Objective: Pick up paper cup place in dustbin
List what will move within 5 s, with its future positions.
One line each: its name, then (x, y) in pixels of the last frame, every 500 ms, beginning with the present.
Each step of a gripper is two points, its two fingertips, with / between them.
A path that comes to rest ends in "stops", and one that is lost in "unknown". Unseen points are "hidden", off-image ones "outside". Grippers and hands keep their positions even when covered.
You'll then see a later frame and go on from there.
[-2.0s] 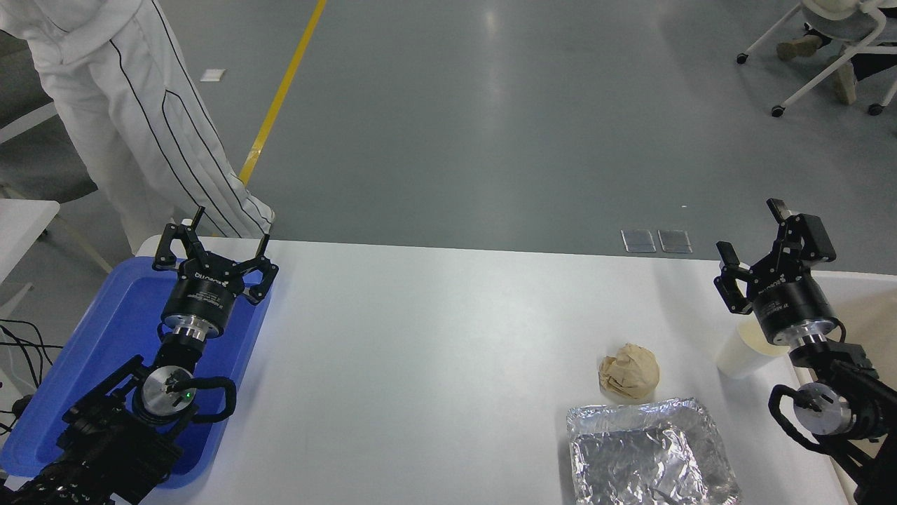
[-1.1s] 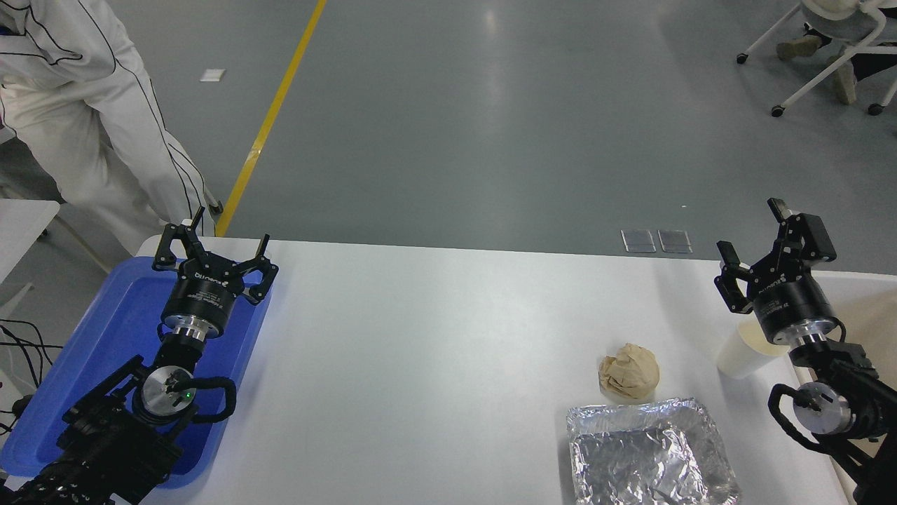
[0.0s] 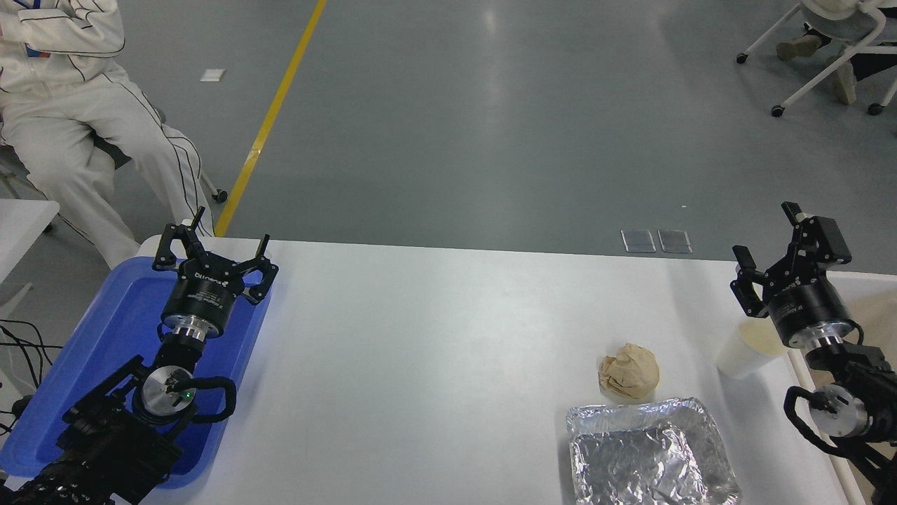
robot's right gripper: (778, 204)/(732, 244) (781, 225)/(755, 271) (757, 242)/(774, 285) (728, 262)/(773, 288) (771, 295)/(837, 324) (744, 288)/(820, 294) (721, 276)/(794, 263) (755, 277)/(834, 267) (783, 259)/(865, 260) (784, 272)/(856, 280) (781, 288)/(846, 295)

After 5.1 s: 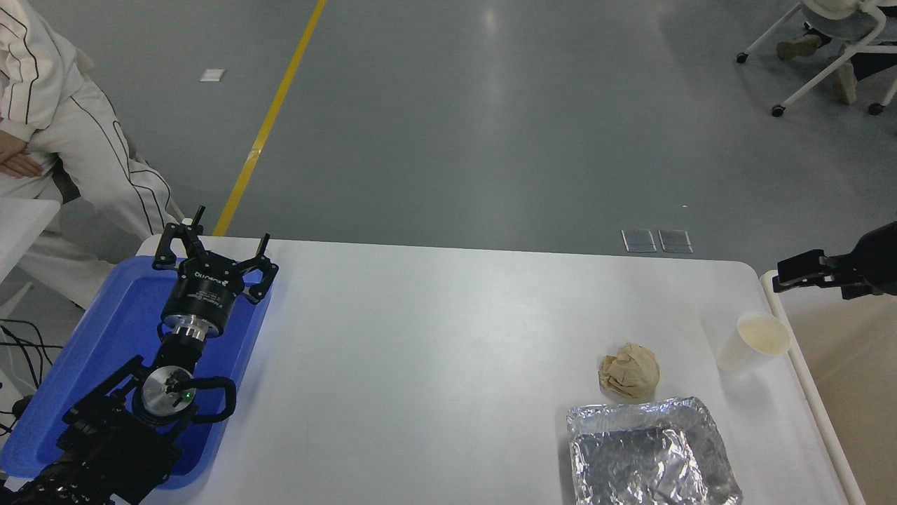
white paper cup: (753, 345) (753, 345) (753, 345) (753, 345) (752, 345) (749, 345) (761, 342) (795, 314) (836, 238) (854, 200) (869, 202)
robot's right gripper: (780, 293)/(844, 300) (769, 316)/(830, 326) (763, 336)/(823, 347) (761, 342)/(809, 352) (772, 348)/(773, 349) (773, 355)/(773, 355) (787, 353)/(787, 353) (828, 320)/(828, 320) (882, 246)/(882, 246) outside outside

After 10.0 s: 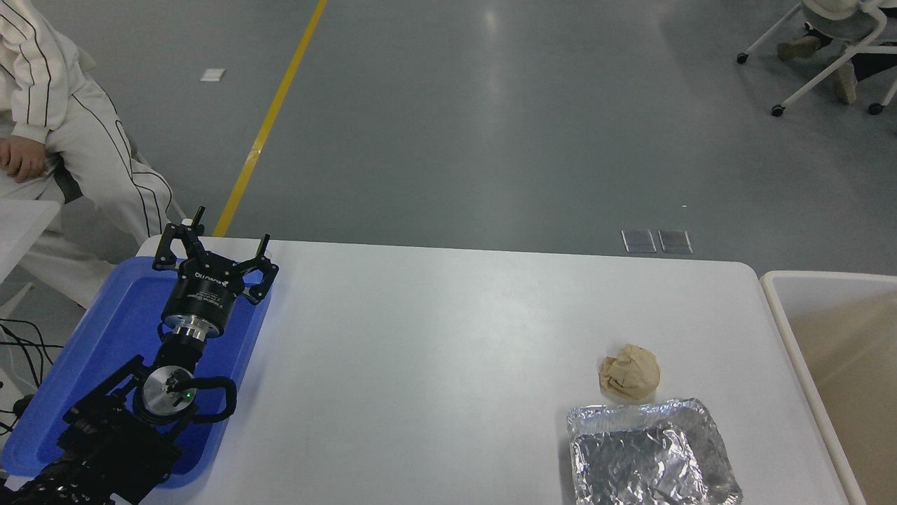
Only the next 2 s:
robot's right gripper: outside (886, 309)/outside (859, 310)/outside (835, 282)/outside (758, 241)/(843, 231)

